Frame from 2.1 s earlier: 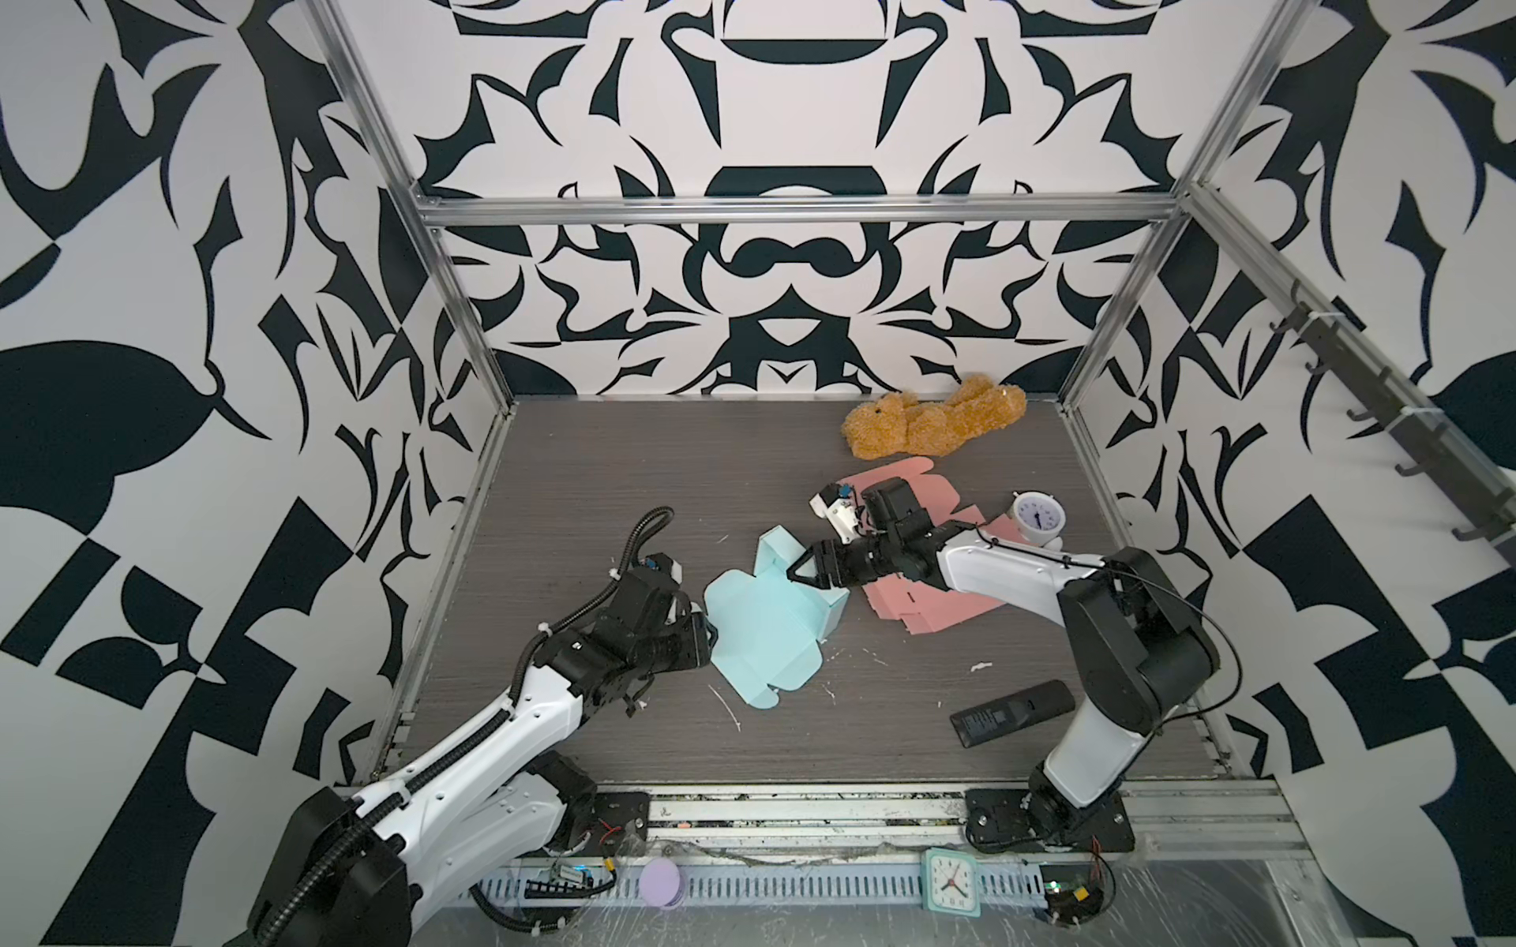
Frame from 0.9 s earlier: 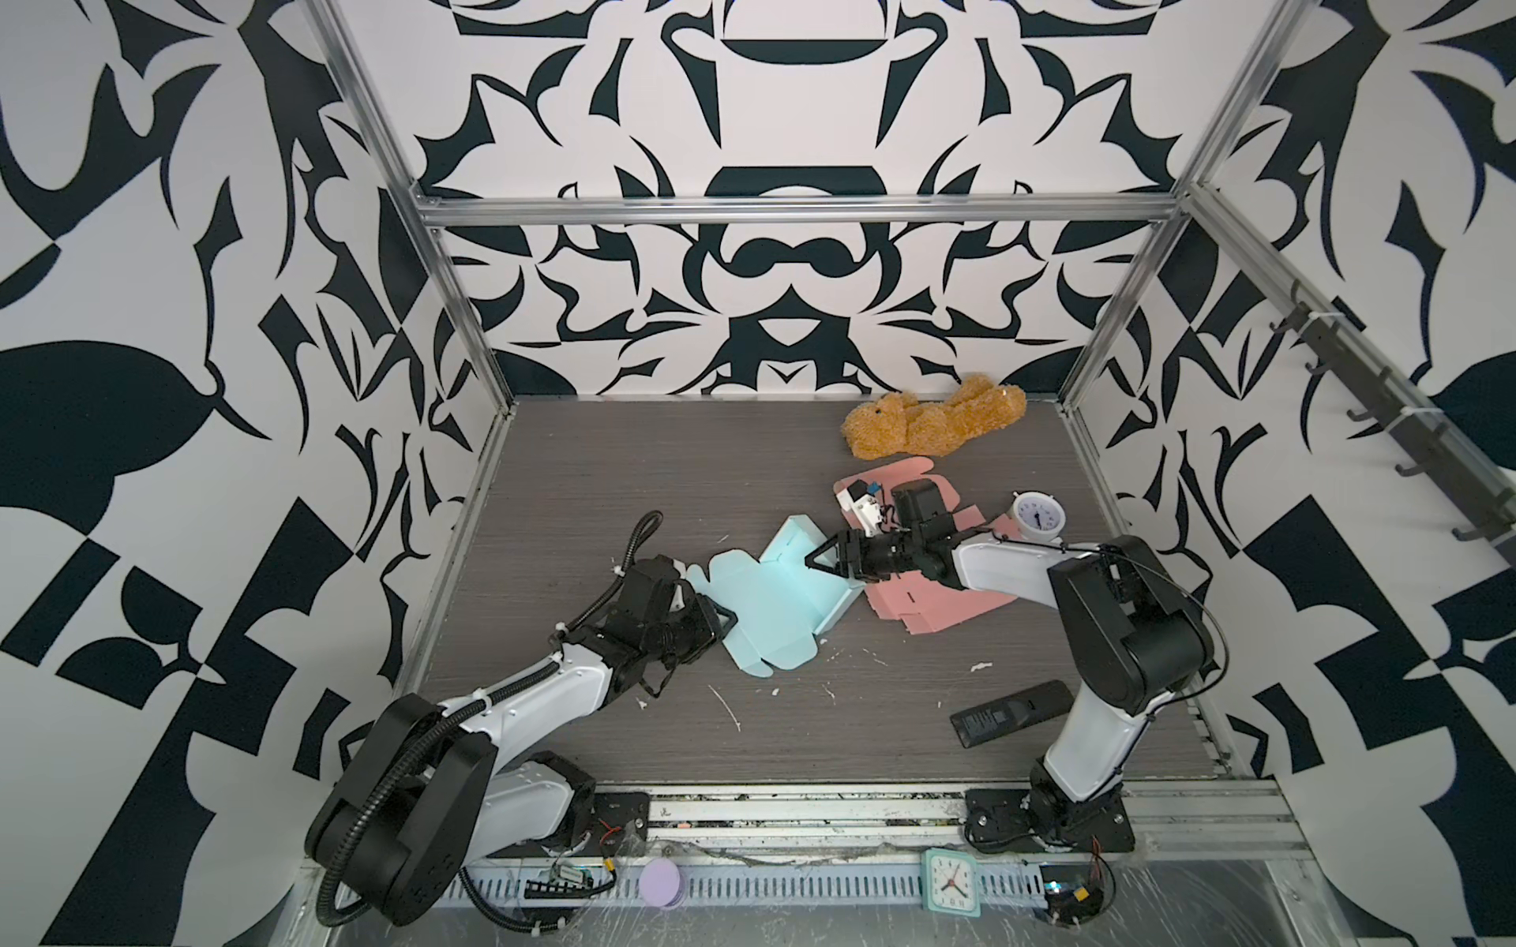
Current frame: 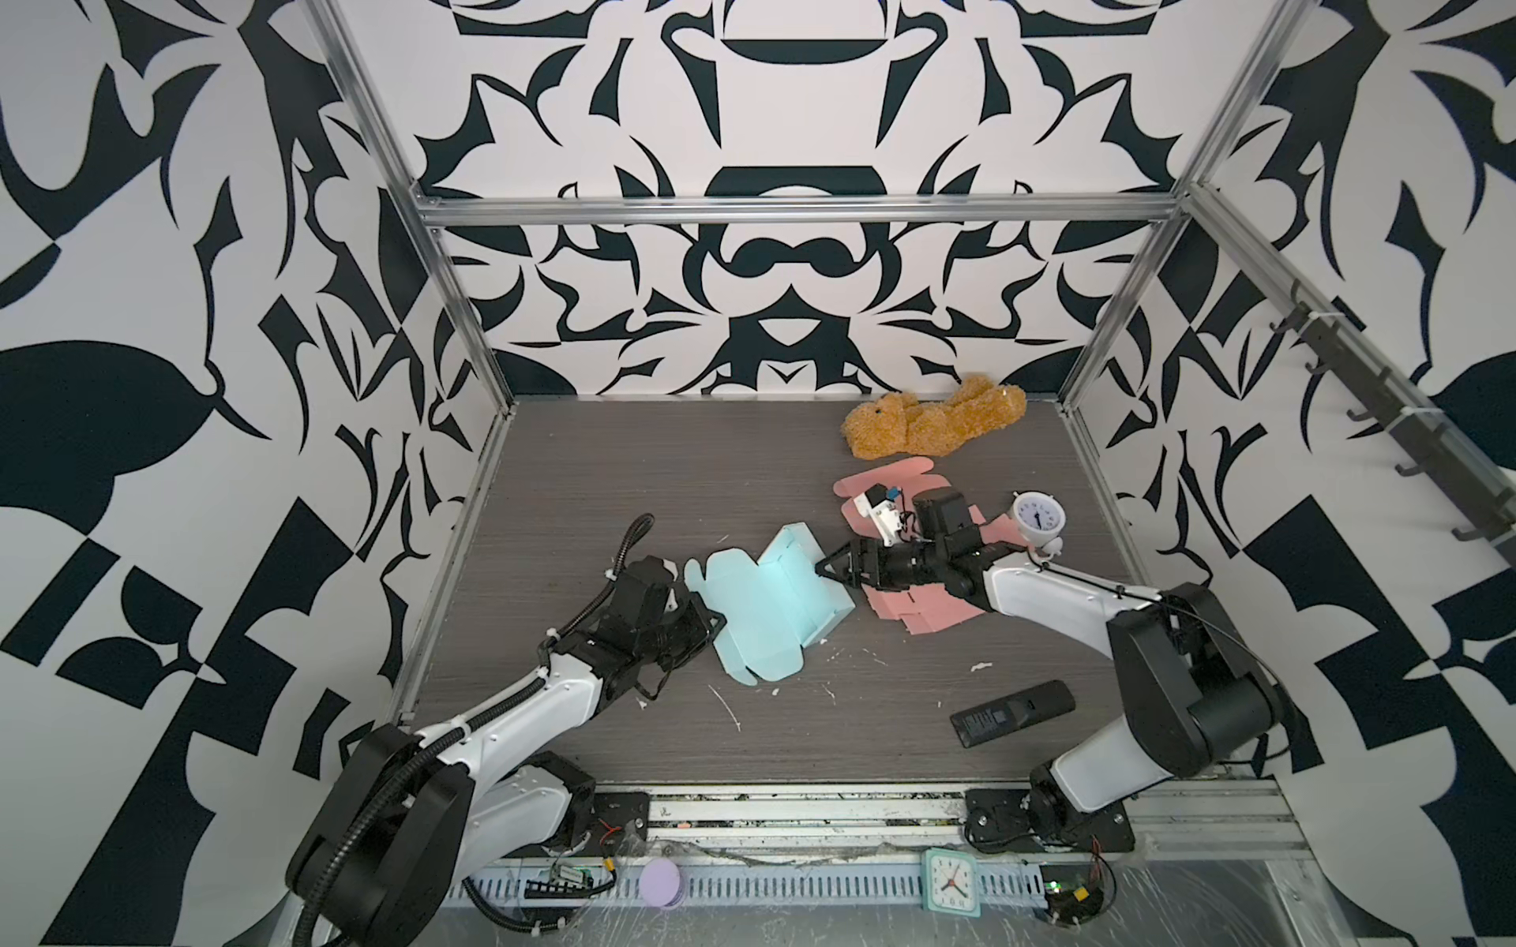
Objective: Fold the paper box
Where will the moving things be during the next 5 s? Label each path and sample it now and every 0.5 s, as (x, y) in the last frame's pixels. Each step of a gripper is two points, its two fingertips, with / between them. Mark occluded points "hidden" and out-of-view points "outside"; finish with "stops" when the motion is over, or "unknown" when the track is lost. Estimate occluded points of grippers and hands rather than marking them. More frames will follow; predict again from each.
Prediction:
robot's left gripper: (721, 621)/(723, 619) (717, 609)/(719, 608) (720, 590)/(723, 590) (723, 583)/(725, 584) (719, 591)/(722, 592) (711, 591)/(714, 593) (709, 589)/(713, 591) (693, 592)/(720, 604) (670, 595)/(719, 606) (671, 592)/(726, 593) (667, 591)/(721, 590)
robot's right gripper: (818, 568)/(845, 572) (841, 545)/(874, 543) (801, 518)/(822, 503) (776, 533)/(784, 497) (758, 561)/(762, 515) (754, 565)/(757, 542) (755, 558)/(756, 550) (761, 550)/(762, 547) (785, 565)/(786, 564) (801, 582)/(802, 581) (797, 586)/(800, 582)

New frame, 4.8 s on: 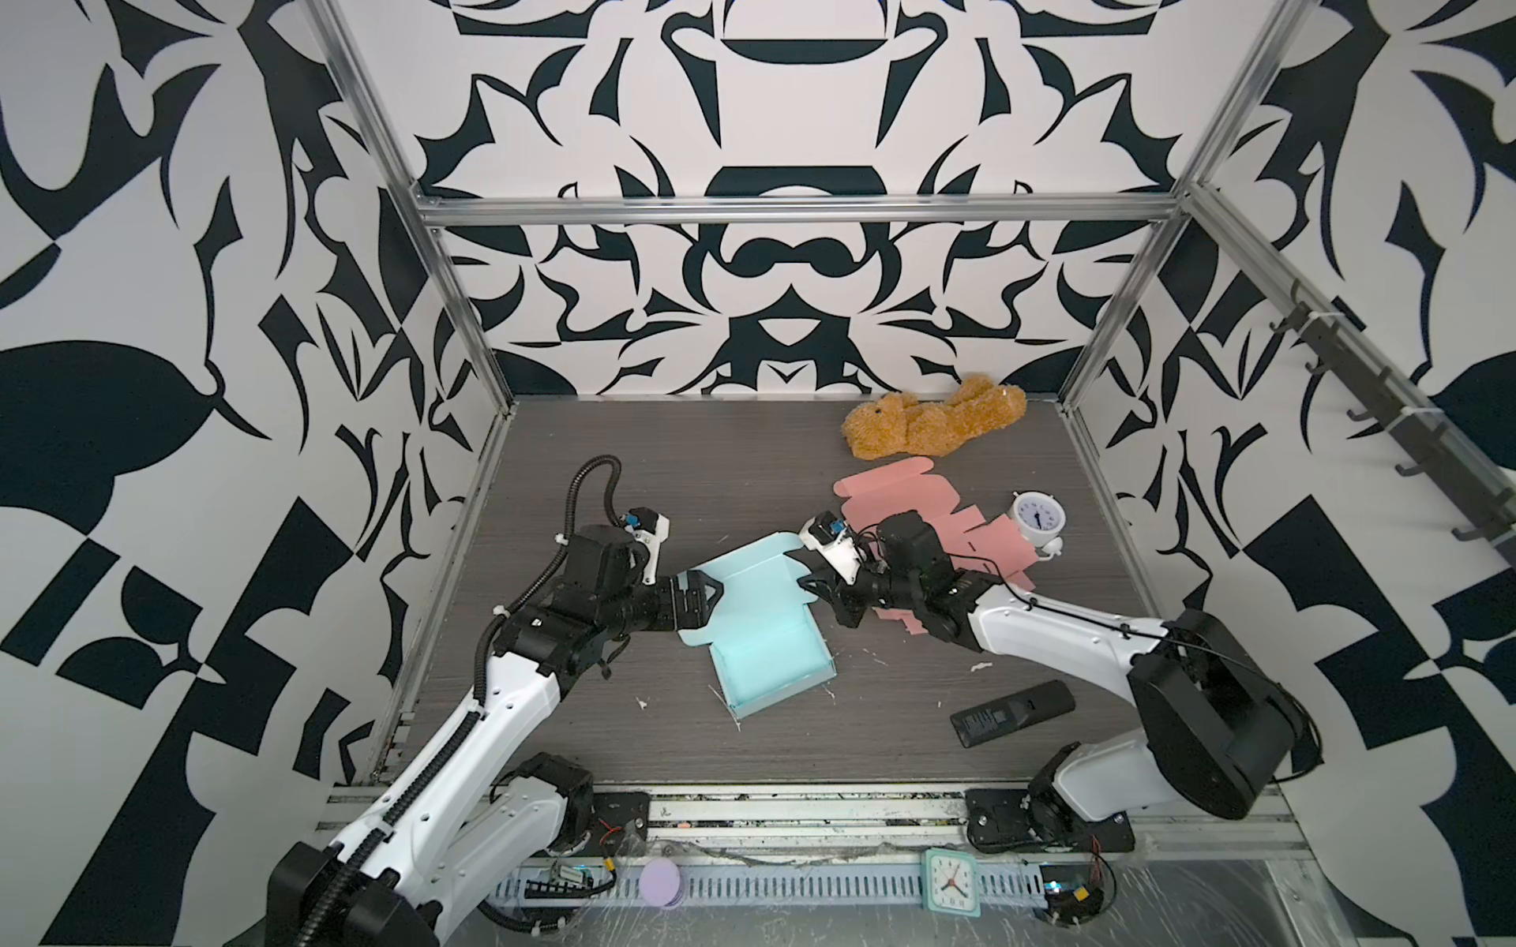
light blue paper box: (760, 627) (760, 637) (760, 639) (760, 638) (760, 636) (760, 634) (756, 632) (752, 630) (750, 616) (749, 590) (751, 584)
robot's left gripper: (666, 590)/(720, 589) (673, 599)/(720, 598) (675, 610)/(716, 610) (680, 617)/(709, 616) (688, 624)/(705, 624) (685, 626)/(697, 626) (687, 625)/(694, 625) (688, 625)/(693, 625) (693, 603)/(697, 603) (701, 574)/(707, 575) (704, 574)/(709, 575)
robot's right gripper: (799, 583)/(800, 581) (795, 590)/(800, 582) (799, 587)/(803, 579) (799, 585)/(802, 580) (801, 582)/(802, 580) (803, 579)/(803, 579) (803, 579)/(805, 575) (803, 577)/(804, 577) (794, 568)/(795, 567) (787, 553)/(792, 550) (786, 552)/(792, 548)

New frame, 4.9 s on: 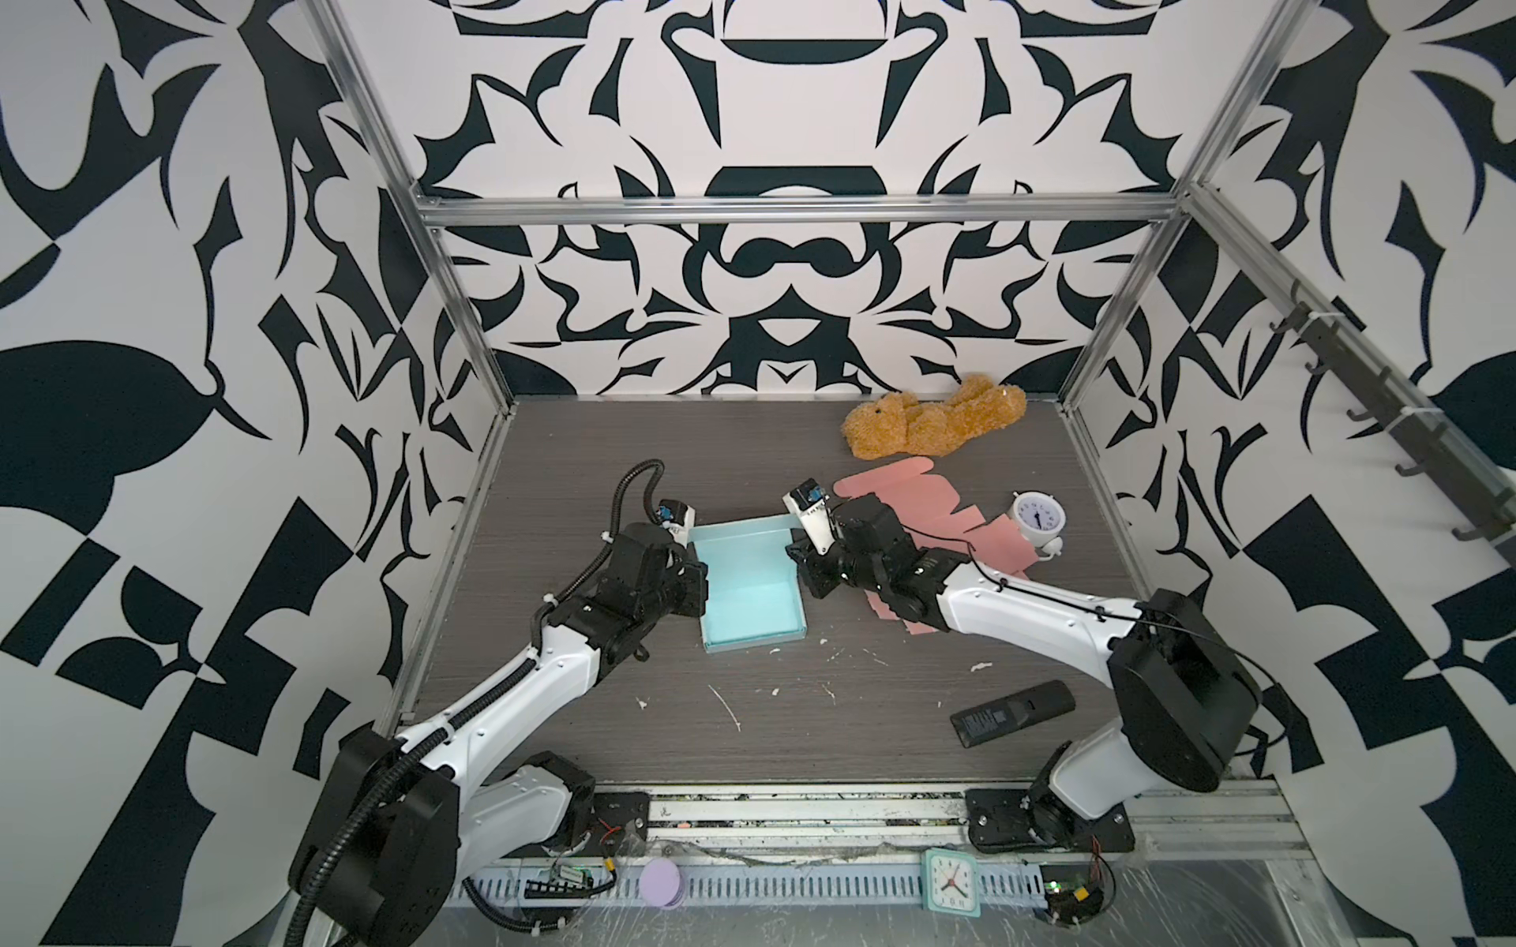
light blue paper box: (749, 582) (759, 593) (766, 597) (769, 597) stops
robot's left gripper: (702, 569)/(708, 570) (712, 597)/(718, 598) (719, 600)/(725, 602) (719, 606)/(725, 608) (722, 607)/(728, 609) (722, 608)/(729, 610) (724, 609)/(731, 611) (720, 610)/(740, 616) (694, 621)/(753, 632) (681, 611)/(743, 622) (691, 586)/(738, 586)
robot's right gripper: (786, 551)/(792, 547) (793, 568)/(798, 564) (799, 577)/(805, 573) (803, 587)/(812, 581) (812, 603)/(830, 588) (818, 589)/(841, 567) (803, 559)/(831, 536) (802, 578)/(828, 559) stops

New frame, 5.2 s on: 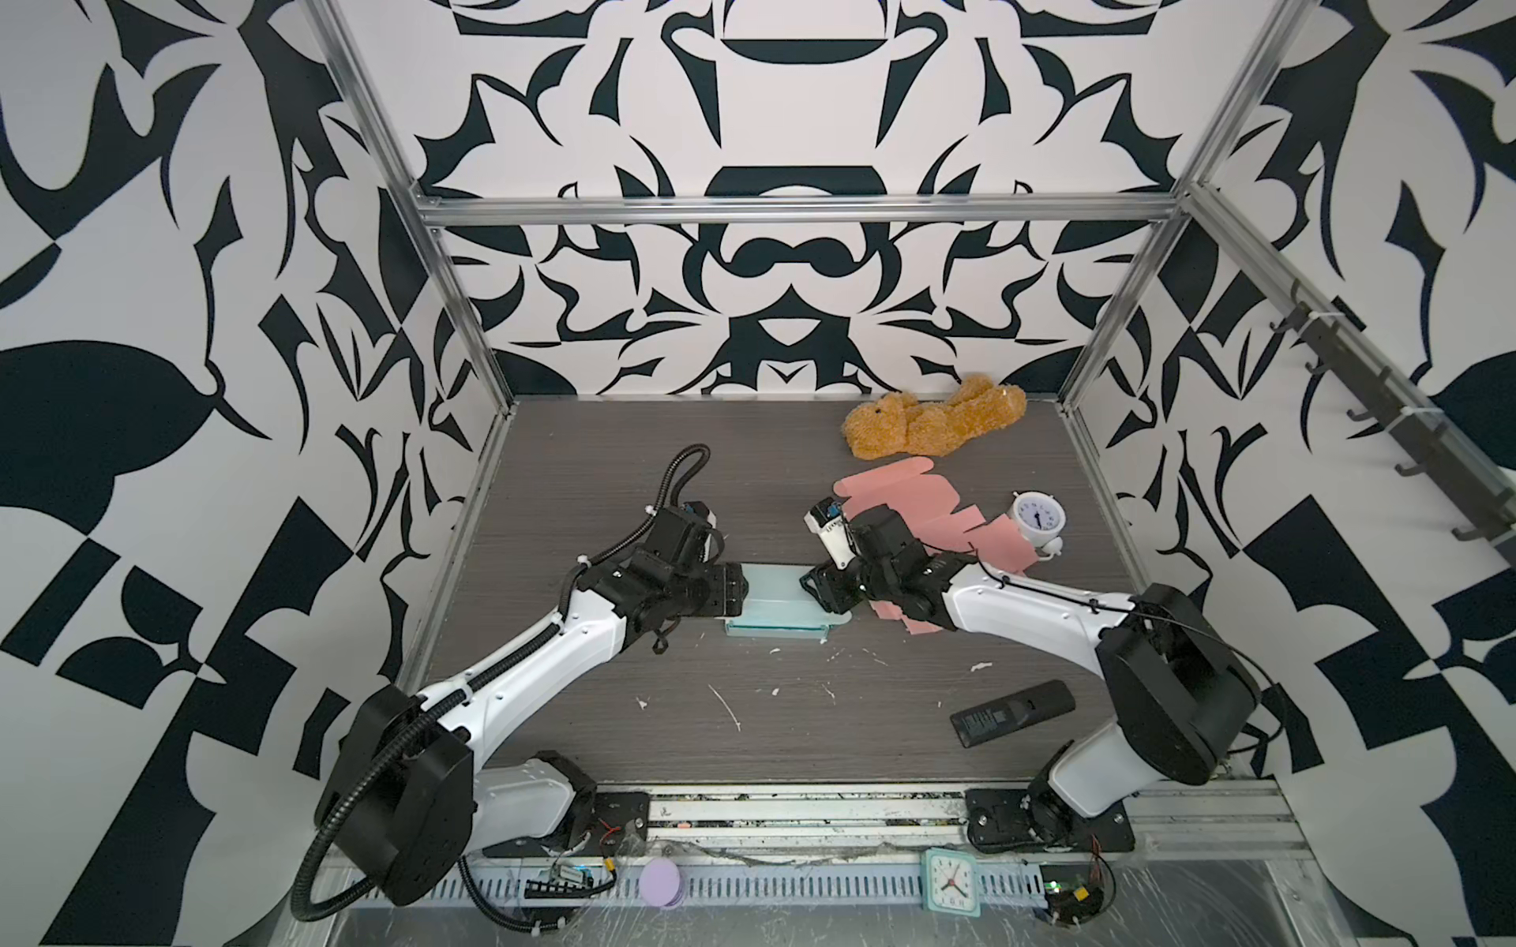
robot's left gripper: (700, 587)/(745, 587) (709, 588)/(749, 586) (711, 594)/(749, 592) (711, 603)/(748, 601) (712, 606)/(747, 603) (712, 612)/(746, 609) (712, 614)/(746, 610) (714, 615)/(747, 611) (712, 614)/(748, 610) (703, 607)/(743, 603) (708, 627)/(747, 624)
robot's right gripper: (802, 583)/(826, 567) (801, 583)/(826, 568) (804, 586)/(829, 571) (810, 592)/(834, 577) (812, 597)/(836, 581) (814, 601)/(839, 586) (815, 603)/(839, 588) (815, 603)/(839, 589) (819, 603)/(846, 587) (824, 608)/(857, 591) (810, 639)/(845, 623)

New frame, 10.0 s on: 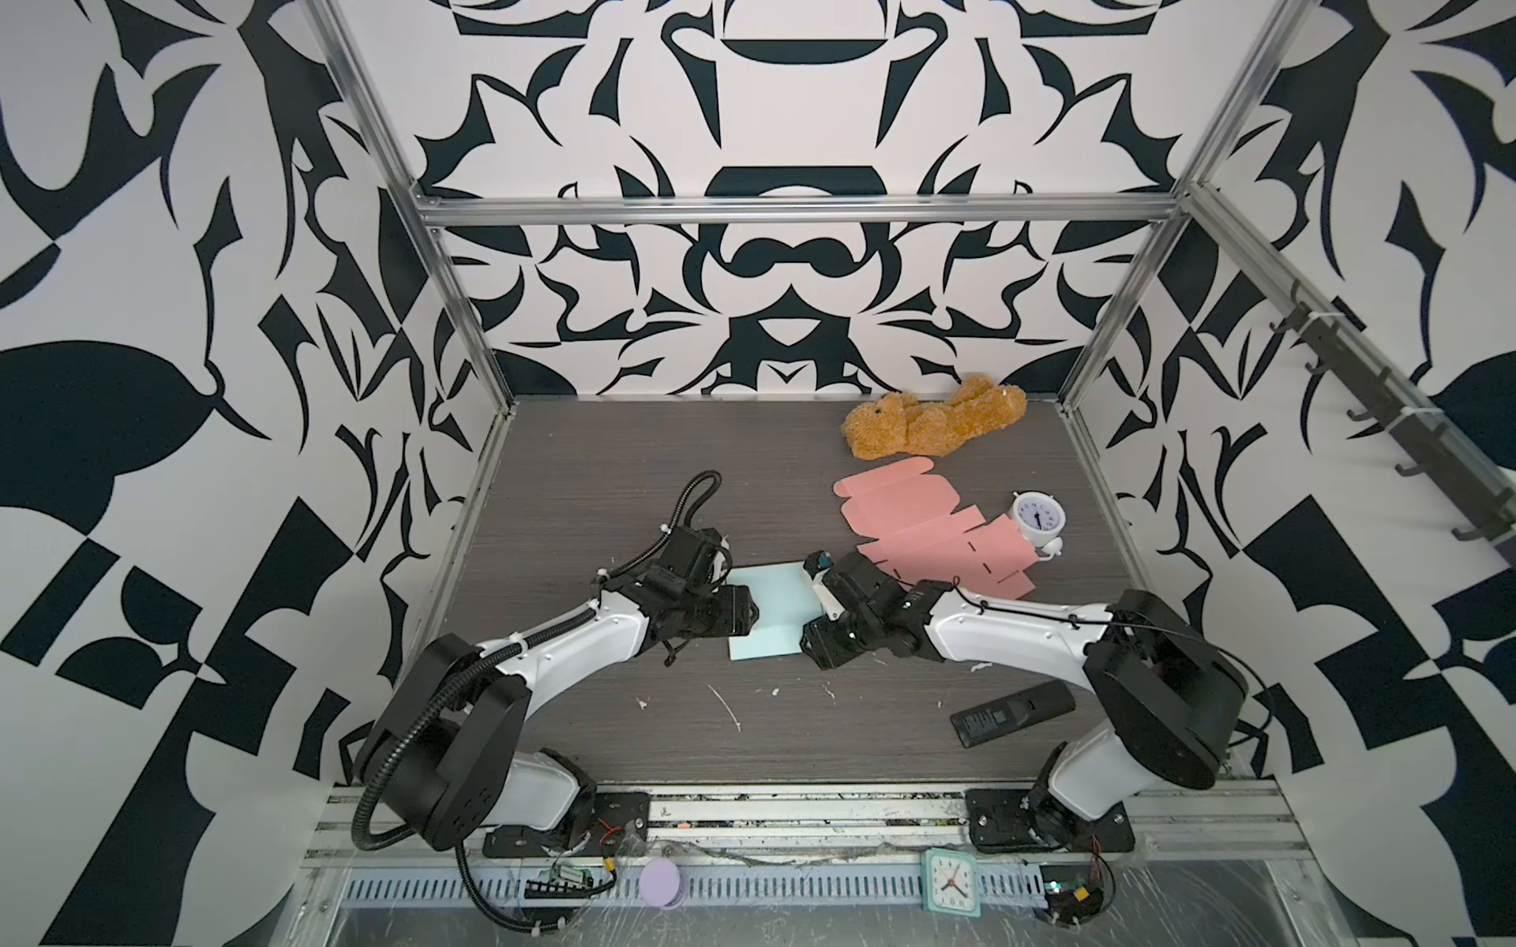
robot's left gripper: (721, 616)/(757, 614) (725, 618)/(757, 616) (727, 616)/(758, 614) (719, 621)/(753, 620) (715, 574)/(745, 570) (714, 552)/(739, 545) (727, 556)/(749, 548) (728, 580)/(749, 573) (722, 600)/(742, 592) (725, 609)/(745, 601) (719, 629)/(743, 620)

